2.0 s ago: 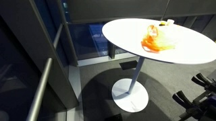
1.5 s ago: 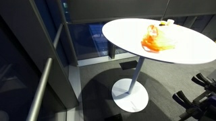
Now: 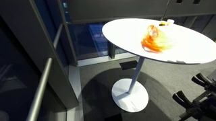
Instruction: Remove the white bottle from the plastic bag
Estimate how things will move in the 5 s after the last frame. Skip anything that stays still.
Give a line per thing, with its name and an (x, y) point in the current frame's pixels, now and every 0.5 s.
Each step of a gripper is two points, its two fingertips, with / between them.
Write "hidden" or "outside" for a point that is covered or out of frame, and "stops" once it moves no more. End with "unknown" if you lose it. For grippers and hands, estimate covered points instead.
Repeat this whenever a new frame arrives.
gripper: (196, 4)/(180, 3) (191, 5)/(175, 5) (191, 5)/(176, 5) (187, 9)/(171, 9) (179, 17)/(164, 17) (170, 24)/(156, 24) (166, 28)/(152, 29) (164, 29)/(151, 30) (164, 30)/(151, 31) (162, 32)/(152, 33) (160, 32)/(153, 32)

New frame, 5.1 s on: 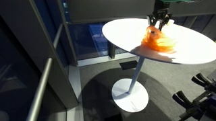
white bottle: (153, 37) (154, 33) (161, 24) (167, 15) (175, 14) (177, 19) (175, 25) (173, 29) (172, 32) stops
gripper: (159, 32)/(153, 32) (159, 27)/(153, 27) (166, 14)/(159, 14) (174, 7)/(167, 7) (183, 8)/(176, 8) (186, 15)/(178, 14) (181, 20)/(174, 20) (179, 25)/(172, 25) (177, 29)/(170, 28) (180, 23)/(166, 22) (179, 13)/(165, 13)

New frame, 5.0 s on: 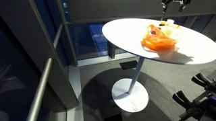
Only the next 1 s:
gripper: (179, 13)/(165, 13) (187, 2)/(171, 1) outside

